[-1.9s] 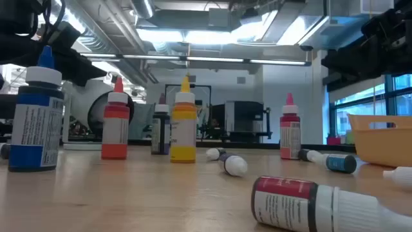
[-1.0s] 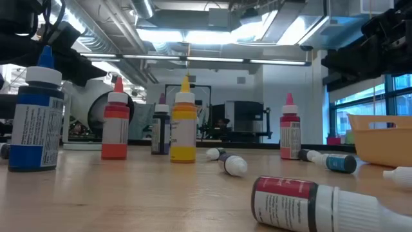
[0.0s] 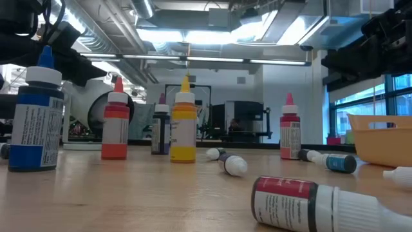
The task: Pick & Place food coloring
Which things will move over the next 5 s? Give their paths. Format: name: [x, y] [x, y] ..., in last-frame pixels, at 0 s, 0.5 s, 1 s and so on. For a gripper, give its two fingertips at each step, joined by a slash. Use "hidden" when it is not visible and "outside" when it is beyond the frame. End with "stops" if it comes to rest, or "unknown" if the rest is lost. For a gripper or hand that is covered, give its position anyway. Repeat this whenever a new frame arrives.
robot's left gripper: [107, 75]/[107, 75] [107, 75]/[107, 75] [107, 75]/[107, 75] [107, 75]/[107, 75] [107, 75]/[107, 75] [107, 75]/[107, 75] [107, 75]/[107, 75] [107, 75]/[107, 75] [115, 70]/[115, 70] [115, 68]/[115, 68] [115, 32]/[115, 30]
robot's right gripper: [325, 59]/[321, 62] [325, 59]/[321, 62] [325, 59]/[321, 62] [325, 59]/[321, 62] [325, 59]/[321, 62] [325, 59]/[321, 62] [325, 59]/[321, 62] [329, 54]/[323, 61] [336, 43]/[321, 60] [314, 39]/[308, 51] [298, 55]/[293, 64]

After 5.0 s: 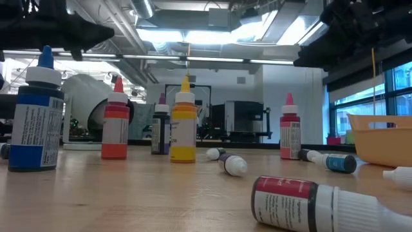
pink squeeze bottle: [290, 130] [290, 130] [290, 130] [290, 130] [288, 129] [327, 84] [391, 91] [405, 125] [410, 132] stops
robot's left gripper: [115, 32]/[115, 30] [115, 26]/[109, 14] [117, 32]/[103, 16] [137, 6]/outside outside outside stops
robot's right gripper: [298, 55]/[293, 64] [290, 60]/[284, 69] [291, 80]/[283, 87] [293, 107]/[284, 112] [289, 114]/[284, 116] [308, 59]/[304, 65] [387, 73]/[385, 78] [405, 111]/[405, 112] outside/[411, 113] outside/[411, 111] [338, 39]/[339, 55]

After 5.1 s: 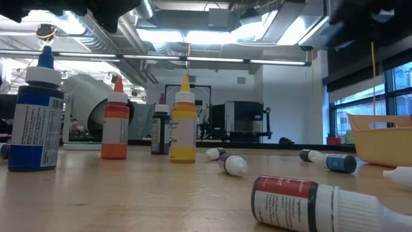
small black dropper bottle: [312, 156] [312, 156] [312, 156] [312, 156] [315, 141] [319, 116] [323, 90] [409, 77] hidden hidden hidden
robot's left gripper: outside outside outside outside [140, 2]/outside [140, 2]/outside [140, 3]/outside [140, 4]/outside [139, 5]/outside stops
robot's right gripper: [328, 24]/[326, 45] [299, 76]/[305, 91] [299, 124]/[308, 131] [303, 145]/[310, 147] [307, 158]/[311, 158] [308, 154]/[309, 154] [323, 92]/[322, 93] outside outside outside outside

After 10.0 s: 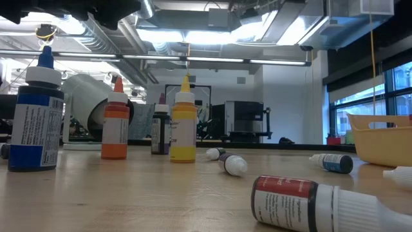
robot's right gripper: outside outside outside outside outside outside outside outside outside outside [381, 18]/[367, 29]

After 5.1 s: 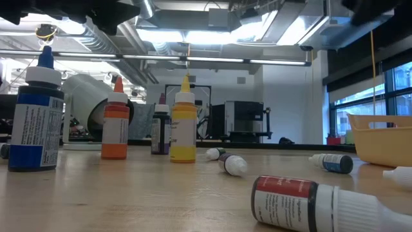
small blue-label dropper bottle: [332, 163] [332, 163] [332, 163] [333, 163] [333, 162] [332, 162] [334, 159] [347, 139] [391, 75] hidden hidden
robot's right gripper: [366, 11]/[351, 26] [313, 60]/[304, 72] [323, 141]/[321, 143] [328, 164]/[326, 163] [333, 165]/[331, 164] [334, 166]/[331, 164] [334, 175]/[331, 172] [349, 142]/[344, 142] outside outside outside

